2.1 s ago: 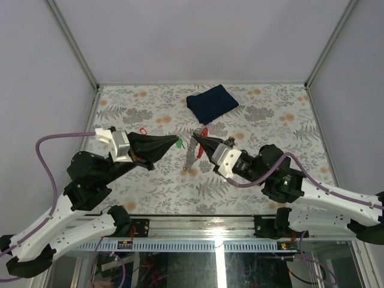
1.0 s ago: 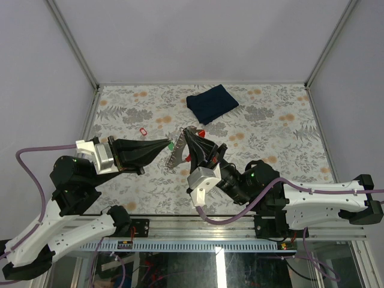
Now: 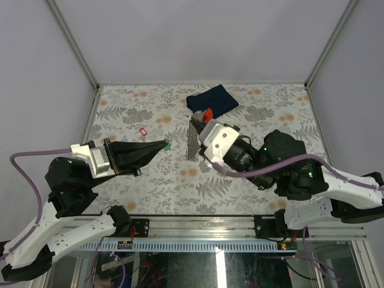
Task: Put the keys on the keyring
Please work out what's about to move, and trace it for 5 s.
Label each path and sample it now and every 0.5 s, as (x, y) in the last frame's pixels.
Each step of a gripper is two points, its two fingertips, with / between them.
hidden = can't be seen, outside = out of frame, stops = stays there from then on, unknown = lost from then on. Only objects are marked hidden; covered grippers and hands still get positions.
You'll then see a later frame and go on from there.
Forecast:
key with green tag: (167, 146) hidden hidden hidden hidden hidden hidden (167, 133) (166, 133) (158, 134) hidden
metal keyring holder with red handle: (197, 133) (170, 148) hidden (188, 146) (180, 145) (178, 145) (183, 142) (182, 144) (181, 145) stops
robot's left gripper: (168, 142)/(169, 143) (174, 139)/(174, 140) (176, 137)/(176, 138) (177, 134)/(178, 135) (177, 132)/(177, 133) (177, 133)/(177, 133) (170, 131)/(171, 132) (168, 128)/(168, 128) (164, 129)/(165, 129) (157, 129)/(157, 130) (172, 126)/(172, 127)
robot's right gripper: (190, 119)/(190, 119) (182, 132)/(182, 132) (184, 133)/(184, 133) (182, 135)/(182, 135) (181, 136)/(181, 136) (183, 133)/(183, 133) (183, 132)/(183, 132) (183, 132)/(183, 132) (183, 132)/(183, 132) (184, 132)/(184, 132) (180, 134)/(180, 134)

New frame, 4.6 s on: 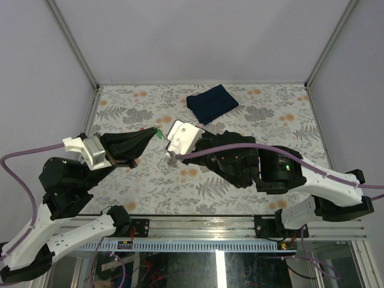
robot's left gripper: (158, 128)/(158, 129) (173, 127)/(174, 127) (175, 130)/(175, 130) (179, 134)/(179, 135) stops

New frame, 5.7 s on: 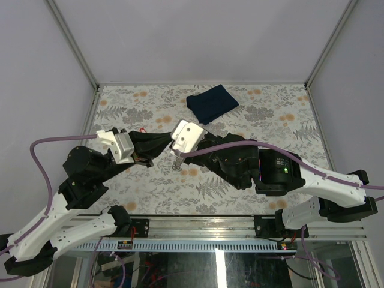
metal keyring holder with red handle: (183, 149) (186, 150) (184, 150) (181, 149) (178, 151) (183, 155) (188, 160) (187, 167) (184, 168) (188, 160) (193, 161)
robot's left gripper: (179, 133)/(179, 134) (182, 133)/(182, 133) (179, 133)/(179, 134) (177, 130)/(178, 131) (174, 126)/(174, 127) (173, 127)/(173, 128) (171, 136)/(171, 137) (174, 144)/(174, 145) (174, 146)/(174, 146) (175, 146)/(176, 147) (178, 145)/(179, 146)
robot's right gripper: (183, 133)/(183, 133) (183, 134)/(183, 134) (182, 135)/(182, 135) (182, 135)/(182, 135) (181, 136)/(181, 136) (184, 139)/(184, 139) (193, 146)/(193, 146) (186, 158)/(186, 158) (185, 157)/(185, 157) (187, 151)/(187, 151) (191, 150)/(191, 150)

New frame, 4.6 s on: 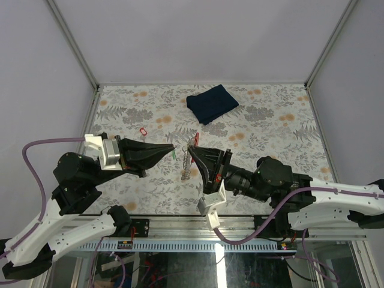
key with green tag: (175, 153) (178, 153) (181, 155) (181, 156) (181, 157) (182, 156) (182, 150) (182, 145) (182, 140) hidden (189, 153)
metal keyring holder with red handle: (190, 157) (194, 163) (191, 171) (189, 166) (194, 166) (194, 170) (201, 167) (208, 164) (215, 160) (219, 155) (210, 159)
robot's left gripper: (175, 146)/(176, 146) (180, 146)/(180, 146) (183, 148)/(184, 149) (184, 149)/(184, 150) (184, 150)/(184, 151) (185, 149)/(185, 150) (188, 150)/(188, 150) (191, 137)/(191, 137) (184, 135)/(184, 135) (184, 150)/(184, 150) (189, 149)/(189, 149)
robot's right gripper: (188, 148)/(188, 148) (192, 152)/(192, 152) (192, 158)/(192, 158) (187, 157)/(187, 157) (192, 157)/(192, 157) (192, 161)/(192, 161) (203, 152)/(203, 152) (209, 157)/(209, 157) (213, 160)/(213, 160) (220, 152)/(220, 152) (209, 161)/(209, 161)

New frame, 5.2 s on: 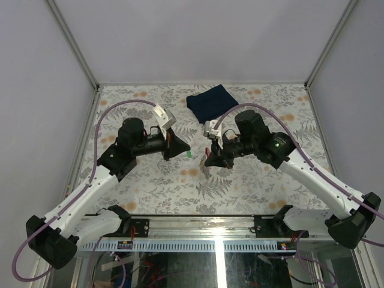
key with green tag: (189, 153) (190, 161) (190, 167) (191, 169) (192, 170) (191, 171) (191, 172) (194, 171) stops
metal keyring holder with red handle: (205, 163) (201, 184) (198, 184) (197, 177) (197, 180) (199, 179) (205, 182) (200, 177) (205, 182) (202, 180) (198, 178)
robot's left gripper: (190, 147)/(191, 147) (191, 154)/(191, 155) (193, 159)/(193, 160) (195, 162)/(195, 162) (197, 162)/(196, 163) (196, 163)/(196, 164) (196, 164)/(196, 165) (195, 164)/(195, 165) (196, 162)/(196, 163) stops

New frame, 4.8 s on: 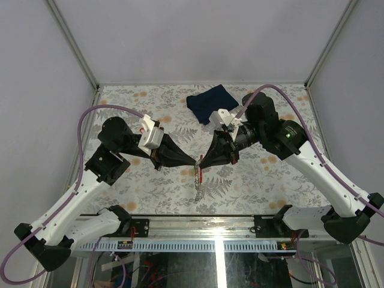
key with green tag: (196, 170) (192, 169) (193, 169) (194, 170) (195, 170) (196, 170) (195, 172) (193, 173) (196, 167) (195, 167) (186, 173)
metal keyring holder with red handle: (199, 177) (198, 180) (198, 181) (198, 180) (200, 179) (202, 177) (202, 177) (205, 176) (213, 168) (214, 165) (215, 163)
robot's left gripper: (196, 162)/(196, 162) (197, 161)/(197, 162) (197, 162)/(196, 162) (196, 164)/(196, 165) (196, 164)/(196, 165) (196, 165)/(196, 166) (196, 167)/(196, 168) (196, 167)/(196, 167) (198, 160)/(198, 161) (196, 168)/(196, 168) (188, 173)/(188, 173)
robot's right gripper: (200, 166)/(200, 166) (199, 166)/(199, 166) (199, 167)/(199, 167) (200, 166)/(200, 166) (200, 166)/(200, 166) (202, 166)/(202, 166) (205, 166)/(205, 166) (207, 166)/(207, 166) (214, 160)/(214, 160) (217, 154)/(217, 154) (218, 156)/(218, 156)

